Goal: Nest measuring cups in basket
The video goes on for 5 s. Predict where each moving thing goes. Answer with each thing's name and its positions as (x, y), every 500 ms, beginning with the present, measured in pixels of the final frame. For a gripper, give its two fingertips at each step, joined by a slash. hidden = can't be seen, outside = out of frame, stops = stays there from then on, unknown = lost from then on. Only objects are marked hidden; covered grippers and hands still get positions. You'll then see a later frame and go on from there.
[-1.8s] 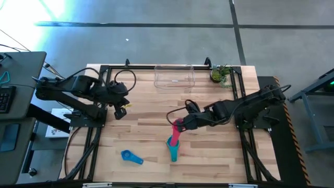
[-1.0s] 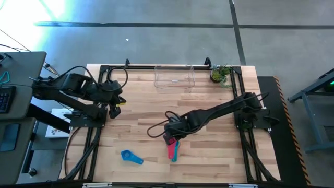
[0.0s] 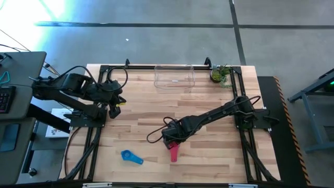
robot's left gripper: (126, 101)/(126, 101) (126, 101)/(126, 101) (126, 101)/(126, 101) (125, 103)/(126, 103) (123, 116)/(124, 117) (120, 131)/(120, 131) (119, 140)/(118, 143) (119, 144)/(119, 147) (124, 148)/(123, 150) stops
robot's right gripper: (178, 140)/(178, 140) (177, 139)/(177, 139) (176, 140)/(178, 139) (177, 139)/(180, 137) (181, 125)/(183, 124) (185, 115)/(188, 114) stops

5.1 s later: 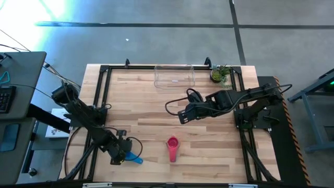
blue measuring cup: (131, 157) (130, 157) (135, 158) (147, 154) (158, 146) (163, 145) (167, 144) (170, 145) (171, 147) stops
robot's left gripper: (126, 149)/(125, 151) (127, 149)/(127, 149) (129, 151)/(129, 151) (147, 146)/(147, 146) (160, 131)/(160, 131) (166, 130)/(166, 130) (168, 134)/(168, 134) (175, 137)/(175, 137) (175, 140)/(175, 140) stops
robot's right gripper: (185, 114)/(187, 113) (185, 114)/(187, 113) (185, 114)/(187, 113) (184, 113)/(187, 112) (183, 100)/(186, 99) (183, 94)/(185, 93) stops

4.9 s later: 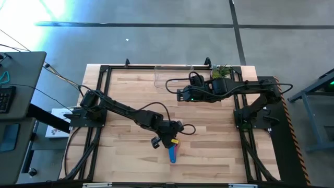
robot's left gripper: (175, 141)/(175, 141) (175, 141)/(175, 141) (176, 140)/(174, 142) (173, 131)/(171, 133) (159, 124)/(158, 127) (153, 128)/(152, 130) (149, 141)/(149, 144) (152, 155)/(151, 157) (155, 156)/(155, 158) (158, 157)/(157, 159) (165, 156)/(165, 159)
robot's right gripper: (185, 94)/(188, 93) (185, 94)/(188, 93) (185, 94)/(188, 94) (185, 97)/(188, 97) (192, 108)/(195, 108) (196, 127)/(198, 127) (187, 148)/(190, 147) (182, 156)/(184, 156) (179, 157)/(182, 156) stops

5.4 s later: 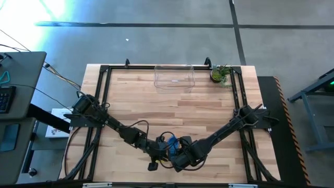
robot's left gripper: (168, 159)/(168, 161) (169, 157)/(169, 159) (170, 156)/(169, 158) (165, 153)/(164, 155) (144, 142)/(144, 145) (136, 128)/(136, 130) (130, 111)/(130, 113) (125, 107)/(124, 109) (122, 105)/(122, 108) stops
robot's right gripper: (179, 154)/(182, 154) (178, 154)/(181, 154) (178, 154)/(181, 154) (178, 154)/(181, 154) (180, 148)/(183, 147) (179, 133)/(182, 132) (181, 121)/(183, 120) (181, 123)/(184, 122) (181, 127)/(186, 126) (180, 137)/(187, 138) (175, 149)/(182, 149)

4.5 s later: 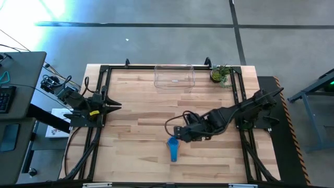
robot's right gripper: (180, 137)/(187, 138) (175, 149)/(182, 149) (171, 151)/(178, 151) (167, 152)/(174, 152) (169, 148)/(177, 148) (168, 153)/(180, 152) (167, 155)/(180, 154) (167, 155)/(179, 154) (167, 154)/(179, 153) (170, 153)/(177, 153) (172, 153)/(176, 153)

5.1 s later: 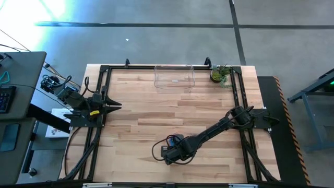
robot's right gripper: (171, 153)/(176, 153) (170, 153)/(174, 153) (169, 153)/(171, 154) (168, 153)/(170, 153) (168, 153)/(170, 153) (168, 153)/(173, 153) (168, 153)/(173, 153) (170, 151)/(173, 152) (168, 151)/(170, 151) stops

